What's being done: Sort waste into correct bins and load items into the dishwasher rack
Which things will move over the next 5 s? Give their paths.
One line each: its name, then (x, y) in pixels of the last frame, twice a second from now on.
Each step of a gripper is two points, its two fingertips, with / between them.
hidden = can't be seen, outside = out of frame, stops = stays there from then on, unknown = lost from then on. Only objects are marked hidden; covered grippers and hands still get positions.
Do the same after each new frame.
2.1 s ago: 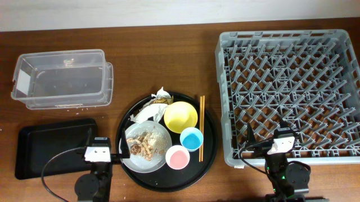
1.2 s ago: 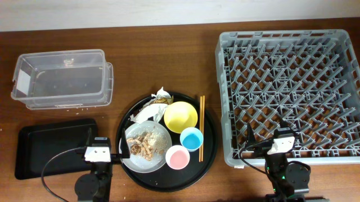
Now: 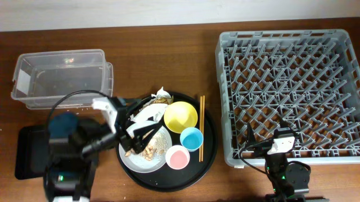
white paper napkin: (149, 113) (149, 113) (149, 113) (149, 113) (146, 111) (140, 89) (109, 77) (80, 78) hidden (80, 84) (80, 84)
robot's left gripper: (141, 101)/(159, 124) (133, 97)/(160, 100) (134, 110)/(149, 110) (136, 116)/(147, 116) (141, 117)/(141, 117) (138, 104)/(138, 104) (81, 59)/(81, 59) (47, 79)/(65, 60) (131, 86)/(149, 85) (142, 104)/(155, 108) (146, 110)/(146, 110)

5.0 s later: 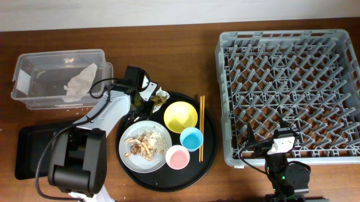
gold foil wrapper: (152, 105) (143, 94) hidden hidden (57, 76) (57, 76) hidden hidden (57, 76) stops
crumpled white tissue: (156, 102) (156, 102) (156, 102) (156, 102) (156, 101) (156, 100) (90, 59) (78, 81) (78, 86) stops
robot's left gripper: (146, 110)/(146, 110) (137, 80)/(137, 80) (61, 63)/(79, 50) (137, 80)/(150, 79) (152, 105)/(163, 106) (156, 105)/(156, 105) (96, 51)/(96, 51) (71, 69)/(94, 55) (68, 104)/(87, 83) (27, 125)/(48, 100) (19, 129)/(42, 103)
robot's right gripper: (249, 124)/(279, 119) (249, 124)/(279, 119) (249, 124)/(279, 119) (249, 124)/(279, 119) (249, 124)/(279, 119) (249, 124)/(279, 119) (249, 124)/(279, 119) (249, 124)/(279, 119) (249, 124)/(279, 119) (249, 124)/(279, 119) (240, 127)/(266, 120)

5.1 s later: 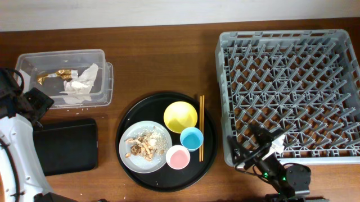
pink cup: (178, 157) (178, 157) (178, 157) hidden hidden hidden hidden (262, 76) (251, 86) (258, 90) (269, 91)
robot's right gripper: (228, 137)/(247, 125) (237, 130)/(243, 120) (161, 151)/(188, 134) (145, 176)/(168, 157) (158, 166)/(171, 158) (166, 162)/(166, 162) (179, 114)/(179, 114) (266, 72)/(266, 72) (269, 80)/(269, 80) (267, 84)/(267, 84) (283, 97)/(284, 100)

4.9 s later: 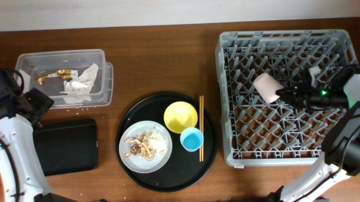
pink cup: (268, 88) (272, 101) (272, 102) (272, 102) (272, 102) (272, 102) (272, 102) (272, 102) (272, 102) (272, 102) hidden
blue cup: (192, 139) (192, 139) (192, 139) (199, 134) (250, 96) (254, 109) (247, 116) (248, 115) (248, 115) (256, 119) (256, 120)
robot's right gripper: (275, 92)/(276, 94) (290, 96)/(294, 98) (179, 133)/(184, 131) (182, 146)/(185, 145) (223, 98)/(224, 98) (259, 105)/(259, 105) (252, 113)/(252, 114) (281, 123)/(284, 125) (257, 107)/(257, 107) (268, 117)/(268, 117) (252, 118)/(252, 118)

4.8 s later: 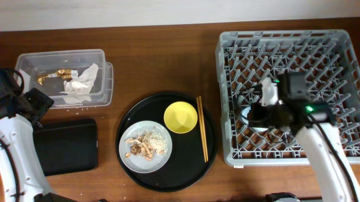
yellow bowl: (181, 117) (181, 117) (181, 117) (181, 117) (181, 111) (183, 96) (294, 78) (303, 80) (304, 87) (308, 97) (309, 106)
robot's right gripper: (249, 116)/(249, 116) (274, 118)/(275, 118) (265, 118)/(265, 118) (171, 118)/(187, 110) (160, 117)/(171, 114) (162, 110)/(162, 110) (300, 62)/(301, 62) (296, 75)/(296, 75) (302, 79)/(302, 80) (324, 92)/(323, 97) (294, 85)/(298, 87)

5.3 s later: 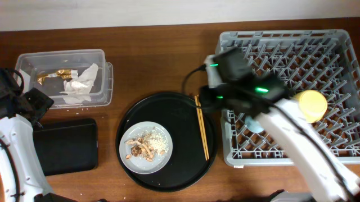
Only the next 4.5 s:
wooden chopstick: (201, 128) (201, 128) (202, 128) (202, 128) (201, 129) (199, 130) (208, 118) (219, 101) (230, 85) (232, 82)
robot's right gripper: (199, 99)/(207, 98) (190, 115)/(197, 113) (193, 116)/(199, 114) (194, 116)/(200, 114) (195, 116)/(200, 114) (197, 119)/(197, 119) (241, 63)/(242, 63) (222, 66)/(239, 65) (194, 109)/(206, 108) (199, 122)/(207, 122)

